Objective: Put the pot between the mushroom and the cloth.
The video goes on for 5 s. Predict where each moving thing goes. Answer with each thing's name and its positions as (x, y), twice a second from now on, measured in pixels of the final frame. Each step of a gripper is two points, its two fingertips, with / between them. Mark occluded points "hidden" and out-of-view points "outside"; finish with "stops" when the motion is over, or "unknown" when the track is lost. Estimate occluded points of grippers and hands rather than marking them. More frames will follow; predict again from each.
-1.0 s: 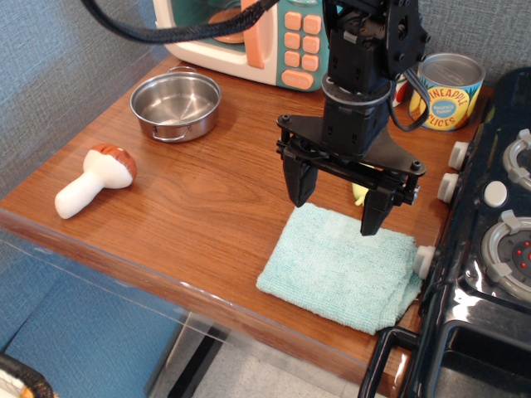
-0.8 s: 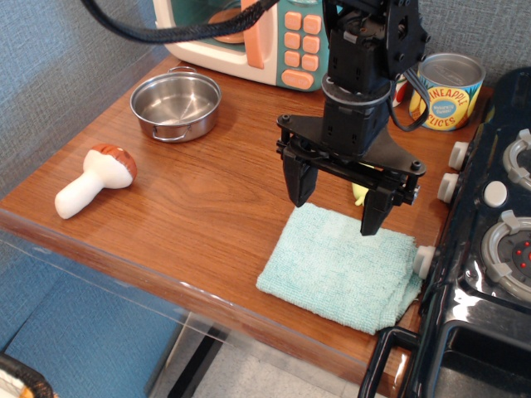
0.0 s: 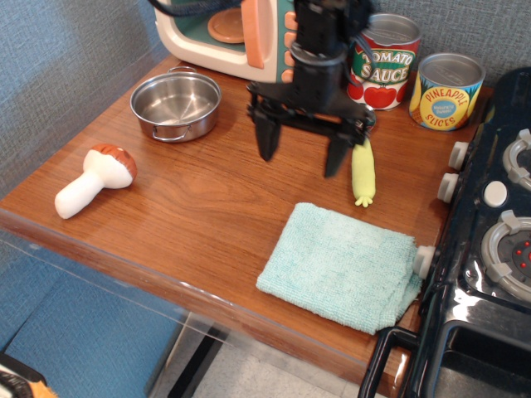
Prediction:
silver metal pot: (176, 106) (176, 106) (176, 106) (176, 106) (168, 114) (183, 112) (251, 119) (260, 199) (197, 220) (187, 227) (185, 212)
black robot gripper: (266, 159)/(329, 176) (224, 120)/(281, 131) (185, 95)/(239, 103) (188, 117)/(231, 124) (202, 130)/(218, 133) (220, 119)/(234, 122) (294, 135)/(306, 138) (307, 228)/(319, 233) (240, 242)/(253, 247) (227, 246)/(240, 251) (224, 226)/(240, 231)

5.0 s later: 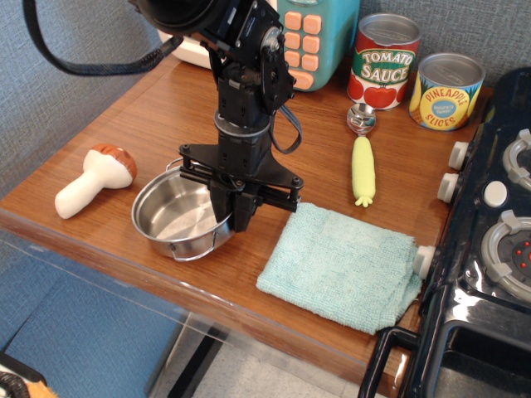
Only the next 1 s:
black robot gripper: (224, 226)/(240, 231) (218, 217)/(265, 232) (216, 206)/(277, 229)

